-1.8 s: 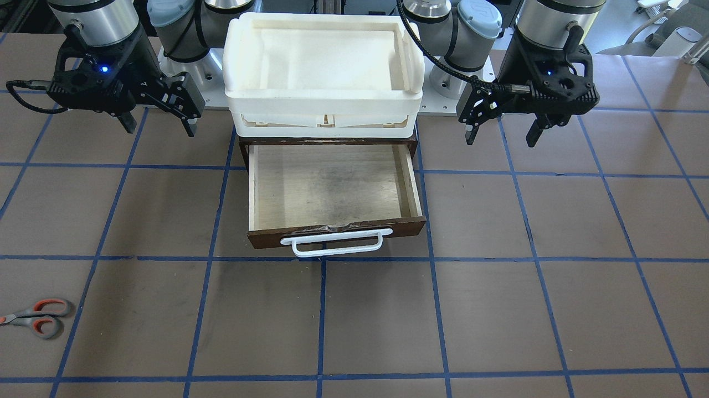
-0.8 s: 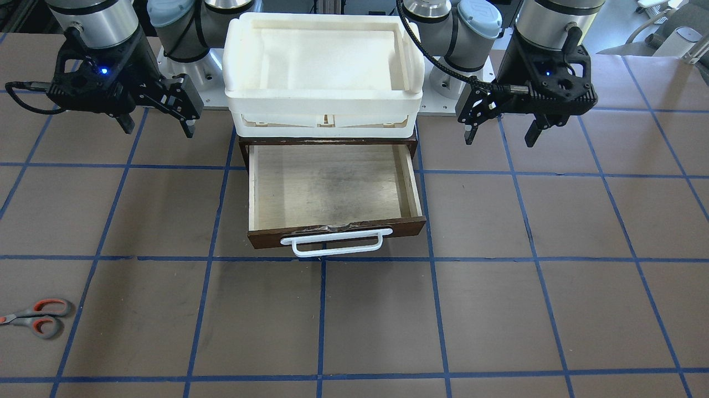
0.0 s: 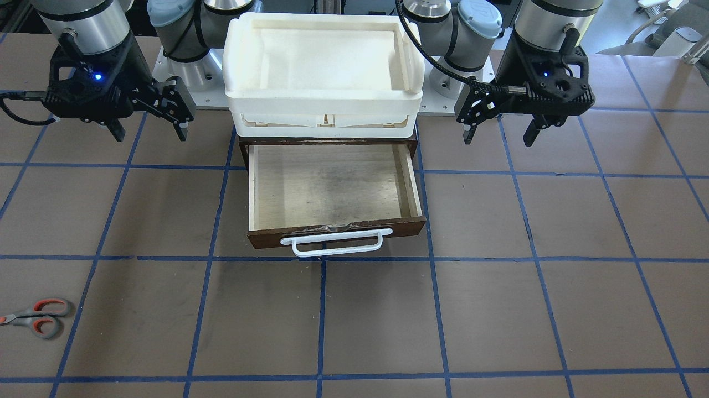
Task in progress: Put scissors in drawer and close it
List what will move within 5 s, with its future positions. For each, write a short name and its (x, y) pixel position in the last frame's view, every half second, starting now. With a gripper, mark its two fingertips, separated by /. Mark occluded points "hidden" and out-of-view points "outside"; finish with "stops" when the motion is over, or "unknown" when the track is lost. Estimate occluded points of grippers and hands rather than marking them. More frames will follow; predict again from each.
left gripper: (120, 140)/(183, 140) (67, 195)/(130, 177) (29, 238)/(87, 208) (17, 259)/(60, 232) (5, 281)/(34, 256) (0, 304)/(22, 275) (1, 324)/(22, 288) (7, 329)/(26, 291) (13, 334)/(29, 294) (17, 337)/(31, 298) (14, 331)/(23, 305)

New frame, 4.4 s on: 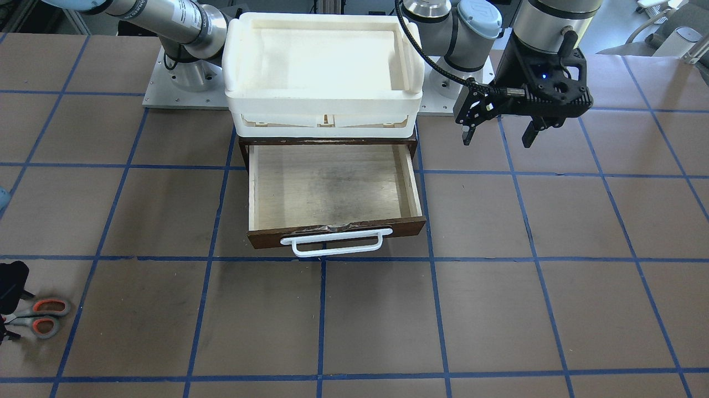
orange and grey scissors: (27, 318) (25, 318) (23, 316) (21, 291) (34, 264) (126, 236) (205, 213) (284, 189) (317, 188) (327, 195) (328, 199)
left gripper: (18, 338)/(32, 296) (14, 333)/(25, 304) (11, 325)/(17, 309) (6, 301)/(13, 284) (15, 276)/(21, 259) (99, 246)/(102, 235) (187, 222)/(189, 212) (275, 197)/(276, 188) (314, 198)/(313, 188) (326, 209)/(324, 197) (325, 213)/(324, 199)

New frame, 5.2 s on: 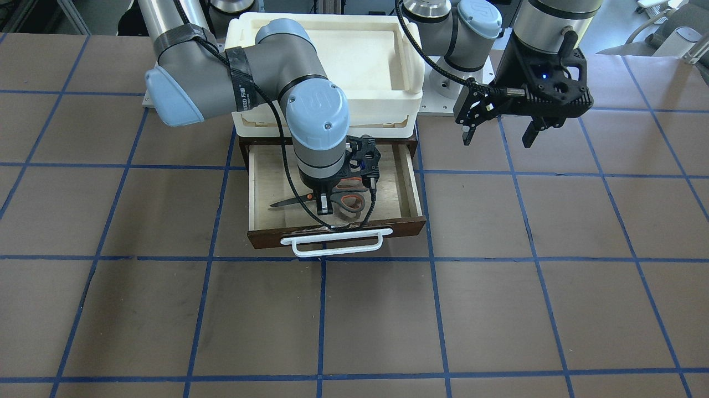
left gripper: (325, 214)/(323, 200) (317, 214)/(316, 191) (242, 222)/(275, 196) (174, 225)/(234, 200) (146, 211)/(211, 196) (119, 198)/(188, 191) (101, 184)/(172, 185) (115, 172)/(183, 172) (120, 169)/(187, 169) (125, 167)/(191, 166) (126, 166)/(192, 165)
right gripper: (465, 145)/(526, 147) (465, 145)/(526, 147) (445, 165)/(507, 169) (420, 191)/(483, 198) (386, 228)/(449, 237) (353, 265)/(414, 277) (330, 293)/(385, 304) (343, 288)/(376, 292) (352, 280)/(375, 283) (360, 273)/(373, 275) (364, 265)/(373, 266)

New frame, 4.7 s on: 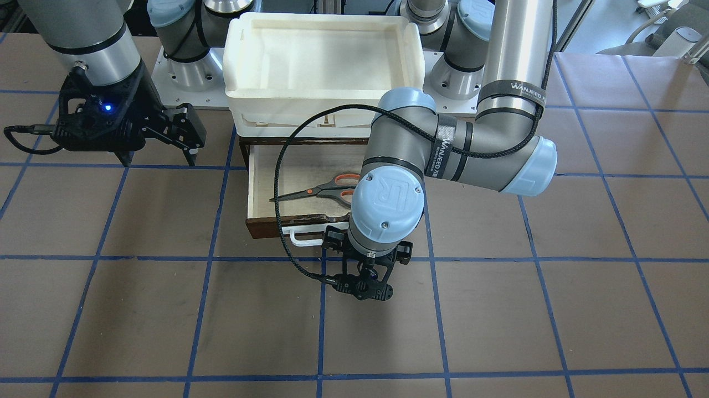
orange and grey scissors: (328, 191) (328, 184) (327, 177) (327, 170) (327, 163) (327, 157) (327, 152) (327, 147) hidden hidden hidden
wooden drawer with white handle: (332, 188) (332, 181) (331, 174) (330, 167) (329, 160) (329, 155) (329, 150) (329, 146) (329, 142) (328, 138) (328, 135)
right gripper: (363, 271)/(372, 272) (365, 262)/(374, 264) (366, 254)/(375, 255) (368, 246)/(377, 247) (368, 238)/(377, 239) (370, 230)/(378, 231) (370, 224)/(379, 225) (371, 217)/(380, 218) (371, 212)/(380, 213) (372, 207)/(381, 209) (372, 203)/(381, 204)

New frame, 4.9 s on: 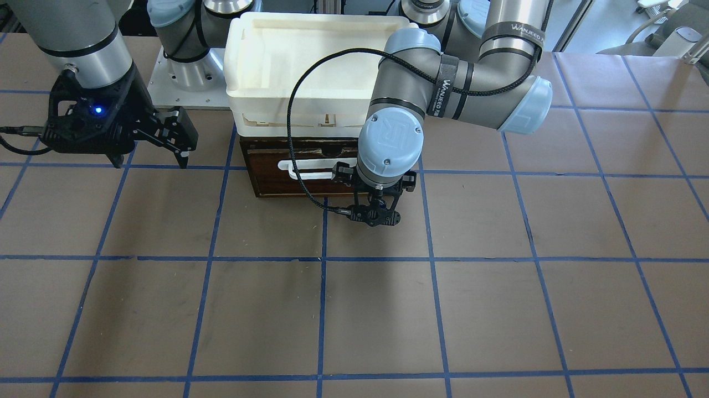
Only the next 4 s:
left gripper: (117, 167)/(184, 168) (108, 167)/(175, 169) (99, 168)/(166, 170) (101, 168)/(167, 169) (113, 167)/(178, 167) stops
right gripper: (372, 203)/(381, 205) (370, 202)/(384, 203) (368, 201)/(387, 202) (370, 198)/(404, 201) (377, 193)/(433, 199) (418, 180)/(479, 182) (441, 169)/(503, 168) (440, 161)/(502, 160) (440, 153)/(502, 153)

